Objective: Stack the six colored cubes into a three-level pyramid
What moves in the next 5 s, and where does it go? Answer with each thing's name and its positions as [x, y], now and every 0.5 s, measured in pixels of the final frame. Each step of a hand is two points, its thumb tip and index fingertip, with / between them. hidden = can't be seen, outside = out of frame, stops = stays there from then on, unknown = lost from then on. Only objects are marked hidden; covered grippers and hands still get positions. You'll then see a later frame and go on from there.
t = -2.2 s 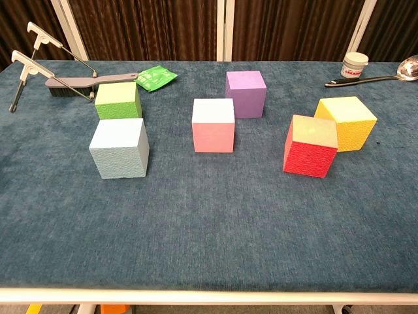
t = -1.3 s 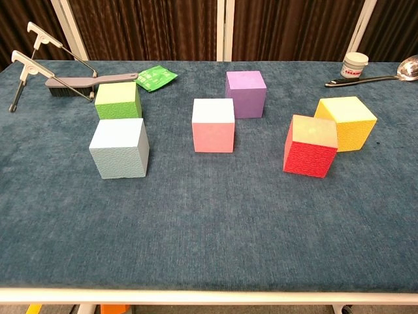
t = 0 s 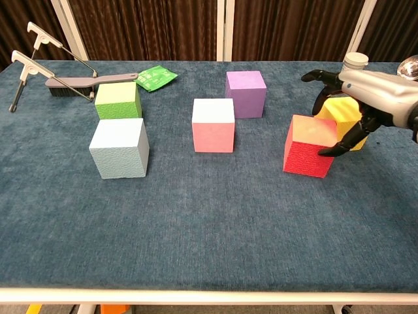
red cube: [310, 145] [299, 135] [282, 115] [267, 109] [253, 116] [252, 122] [252, 124] stops
right robot hand: [319, 153]/[302, 79] [303, 142]/[286, 69] [287, 121]/[263, 50] [273, 114]/[247, 47] [259, 120]/[229, 55] [258, 127]/[226, 62] [258, 129]/[227, 64] [260, 131]/[229, 65] [260, 132]/[230, 68] [276, 120]/[247, 53] [326, 116]/[294, 47]

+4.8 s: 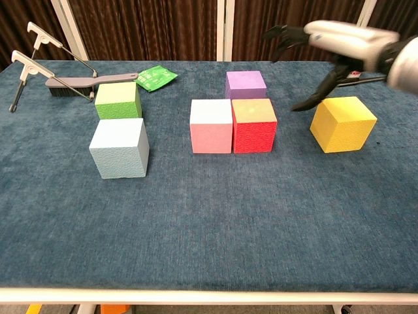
yellow cube: [342, 124] [342, 124] [342, 124] [342, 125] [336, 117] [314, 112] [296, 117] [293, 120] [291, 121] stops
right robot hand: [293, 109]/[264, 37] [376, 128]/[340, 62] [364, 135]/[327, 72] [351, 130]/[319, 69] [343, 120]/[316, 56] [319, 114]/[298, 49] [298, 119]/[275, 56] [296, 122]/[269, 61] [292, 124]/[264, 63] [289, 125]/[262, 63] [288, 126]/[261, 65]

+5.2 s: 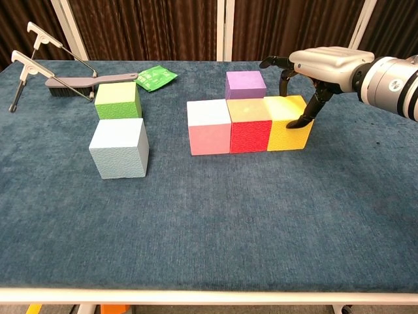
purple cube: [245, 94] [245, 94] [245, 94] [245, 94] [245, 94] [245, 90] [243, 72] [262, 52] [296, 61] [293, 77] [282, 82]
right robot hand: [287, 126]/[261, 66] [295, 132]/[264, 71] [307, 112]/[278, 46] [282, 85]/[259, 25] [255, 91]/[232, 39] [248, 93]/[226, 44] [243, 74]/[224, 23] [266, 53]/[242, 0] [302, 63]/[269, 4] [300, 79]/[262, 14] [289, 84]/[250, 21]

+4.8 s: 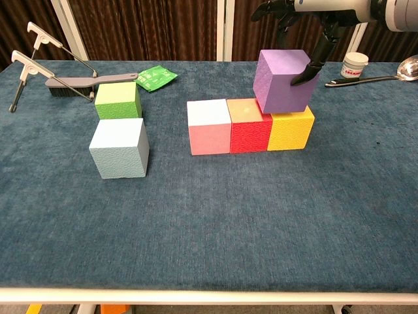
purple cube: [285, 81] [278, 84] [275, 86] [277, 87] [277, 87] [274, 88] stops
right robot hand: [292, 83]/[253, 19] [285, 86]/[246, 24] [280, 88]/[241, 27] [282, 88]/[243, 29] [281, 89]/[244, 30] [278, 89]/[242, 30] [278, 91]/[242, 33] [278, 92]/[242, 34] [281, 89]/[244, 31] [288, 77]/[251, 12] outside

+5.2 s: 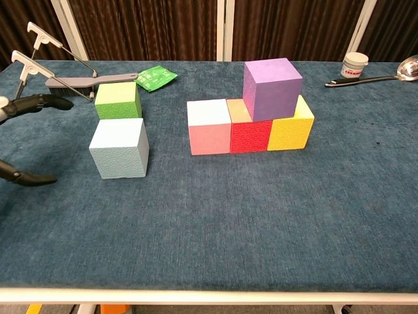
green cube: [120, 106] [120, 106] [120, 106] [120, 106] [122, 100] [131, 87] [148, 76] [181, 85] [197, 85] [210, 89] [216, 92]
left robot hand: [55, 179]/[72, 105] [70, 121]/[86, 53] [111, 98]/[122, 44] [118, 107]/[127, 60] [123, 103]/[132, 64] [133, 87]/[142, 48] [151, 78]/[159, 33] [185, 88]/[190, 41] [204, 88]/[206, 40] [217, 92]/[219, 46] [224, 95]/[225, 49]

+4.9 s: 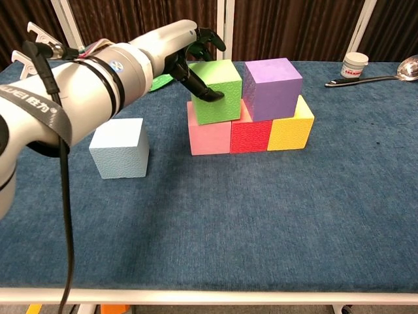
green cube: [216, 92] [220, 93] [224, 92] stops
left robot hand: [223, 95]/[224, 49] [227, 96]/[229, 51] [232, 96]/[234, 50] [234, 96]/[236, 51] [233, 96]/[235, 52] [234, 97]/[237, 52] [235, 99]/[239, 49] [230, 102]/[234, 45] [201, 112]/[207, 47] [130, 123]/[135, 60] [125, 153]/[133, 88]

